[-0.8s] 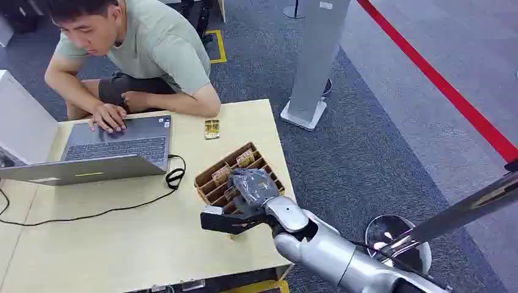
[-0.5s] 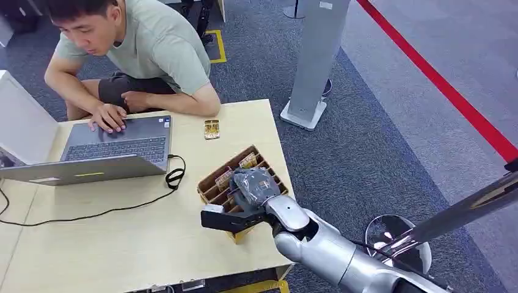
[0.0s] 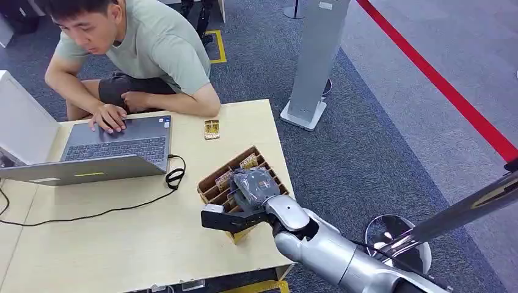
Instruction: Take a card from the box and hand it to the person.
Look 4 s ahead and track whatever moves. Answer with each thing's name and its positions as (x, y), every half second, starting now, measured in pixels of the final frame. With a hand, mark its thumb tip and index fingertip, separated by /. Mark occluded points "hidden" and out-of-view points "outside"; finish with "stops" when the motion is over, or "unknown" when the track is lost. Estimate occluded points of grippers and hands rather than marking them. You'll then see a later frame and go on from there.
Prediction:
small gold card: (234, 197) (230, 175) (225, 153) (221, 135) (211, 125) (203, 124) (205, 125) (209, 126) (218, 126)
human hand on the right: (121, 96)/(125, 103) (120, 94)/(123, 102) (119, 93)/(121, 100) (114, 90)/(115, 97) (194, 98)/(185, 89) (197, 122)/(203, 130) (198, 120)/(205, 126) (200, 120)/(207, 126) (205, 130)/(211, 135)
five-fingered robot hand: (235, 197)/(232, 191) (230, 176)/(227, 170) (224, 155)/(221, 149) (220, 137)/(217, 132) (212, 126)/(208, 121) (211, 125)/(206, 120) (209, 137)/(200, 107) (211, 160)/(202, 107) (221, 212)/(228, 150)

